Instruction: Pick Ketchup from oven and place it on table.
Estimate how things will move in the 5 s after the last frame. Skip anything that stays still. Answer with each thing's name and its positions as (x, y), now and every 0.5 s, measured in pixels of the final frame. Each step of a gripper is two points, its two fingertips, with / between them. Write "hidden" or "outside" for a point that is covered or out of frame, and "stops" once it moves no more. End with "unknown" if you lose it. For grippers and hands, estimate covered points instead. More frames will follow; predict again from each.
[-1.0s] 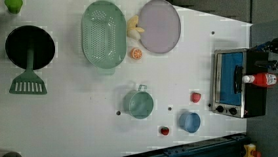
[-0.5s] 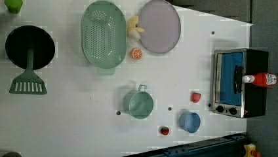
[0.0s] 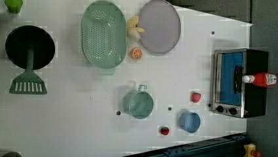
red ketchup bottle: (262, 80) (262, 80) (262, 80) (262, 80) (260, 81) (261, 81) (272, 77) (269, 70) (266, 63) (233, 68) (200, 79)
black robot gripper: outside outside outside (272, 71)/(271, 90) (266, 74)/(265, 90) (265, 73)/(263, 88) outside outside (257, 49)/(270, 62) (223, 59)/(239, 73) (191, 73)/(206, 84)

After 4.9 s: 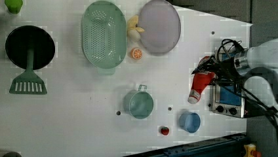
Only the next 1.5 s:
red ketchup bottle: (202, 79) (196, 78) (187, 86) (183, 88)
black robot gripper: (192, 73)/(208, 84) (189, 72)/(201, 84) (183, 76)/(194, 89) (217, 61)/(224, 78)

